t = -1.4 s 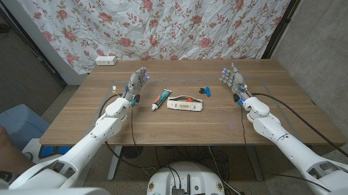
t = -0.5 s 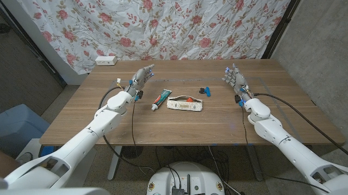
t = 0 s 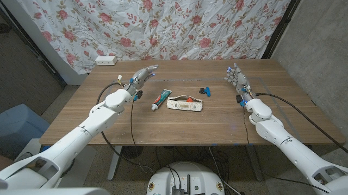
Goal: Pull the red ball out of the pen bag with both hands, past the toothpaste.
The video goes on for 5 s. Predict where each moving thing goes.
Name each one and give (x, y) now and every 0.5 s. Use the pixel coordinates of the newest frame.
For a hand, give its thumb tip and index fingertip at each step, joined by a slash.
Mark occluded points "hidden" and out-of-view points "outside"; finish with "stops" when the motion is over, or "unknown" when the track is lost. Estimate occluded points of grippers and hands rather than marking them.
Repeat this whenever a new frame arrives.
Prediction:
left robot hand: (158, 66)/(157, 68) (161, 68)/(161, 69) (164, 71)/(165, 70) (167, 74)/(168, 71) (170, 80)/(171, 75) (172, 84)/(173, 79) (173, 87)/(176, 83) (174, 92)/(178, 86) (174, 95)/(179, 90) (174, 97)/(179, 92) (174, 99)/(179, 94)

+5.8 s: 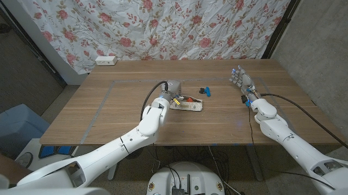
right robot hand: (239, 66)/(233, 70) (239, 66)/(234, 70) (239, 67)/(234, 71) (239, 67)/(234, 71) (239, 67)/(233, 71) (238, 67)/(233, 71) (237, 66)/(232, 71) (237, 66)/(231, 70) (236, 65)/(231, 70) (232, 66)/(228, 69) (227, 66)/(225, 69)

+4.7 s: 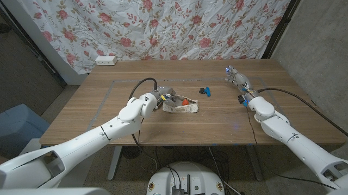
right robot hand: (229, 66)/(227, 69) (226, 67)/(224, 68) (221, 69)/(222, 69) (216, 72)/(218, 70) (211, 76)/(214, 72) (207, 81)/(210, 75) (205, 84)/(208, 77) (202, 87)/(206, 80) (199, 90)/(202, 82) (196, 93)/(197, 84) (193, 95)/(194, 86)

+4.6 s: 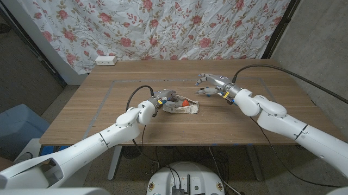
right robot hand: (195, 93)/(196, 84) (193, 96)/(194, 87) (191, 98)/(191, 90) (189, 100)/(189, 92) (188, 102)/(188, 94) (187, 104)/(187, 97) (187, 105)/(187, 99) stops

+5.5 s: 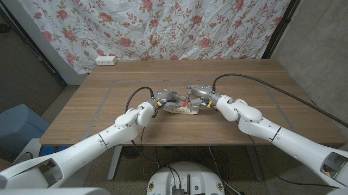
red ball: (186, 103) (186, 103) (187, 103) (187, 103) (187, 102) (186, 101) (187, 98) (188, 95) (190, 92) (194, 90) (199, 86)
left robot hand: (181, 106)/(178, 101) (180, 106)/(178, 101) (180, 106)/(178, 101) (179, 106)/(177, 101) (179, 106)/(177, 101) (179, 105)/(178, 101) (180, 103)/(179, 100) (179, 101)/(179, 98) (179, 99)/(179, 95) (179, 96)/(177, 92) (177, 91)/(176, 88)
right robot hand: (186, 106)/(187, 100) (187, 106)/(188, 100) (188, 106)/(188, 100) (188, 106)/(189, 100) (186, 106)/(189, 99) (185, 104)/(188, 97) (187, 101)/(189, 95) (189, 98)/(190, 92) (190, 95)/(192, 89) (194, 91)/(196, 86) (198, 88)/(201, 83)

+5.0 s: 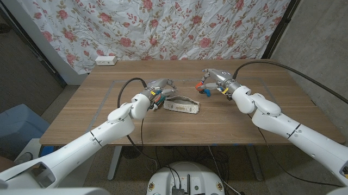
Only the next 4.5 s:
red ball: (199, 86) (205, 86) (210, 86) (215, 87) (217, 90) (218, 93) (219, 95) stops
left robot hand: (177, 91)/(176, 88) (174, 88)/(172, 85) (171, 84)/(168, 82) (167, 81)/(165, 79) (163, 79)/(159, 76) (158, 78)/(154, 75) (154, 77)/(151, 75) stops
right robot hand: (198, 88)/(201, 83) (205, 87)/(208, 82) (211, 87)/(214, 82) (215, 87)/(219, 82) (217, 91)/(220, 87) (218, 94)/(221, 90) (218, 96)/(222, 92) (218, 98)/(222, 93) (218, 97)/(222, 89) (217, 96)/(221, 86)

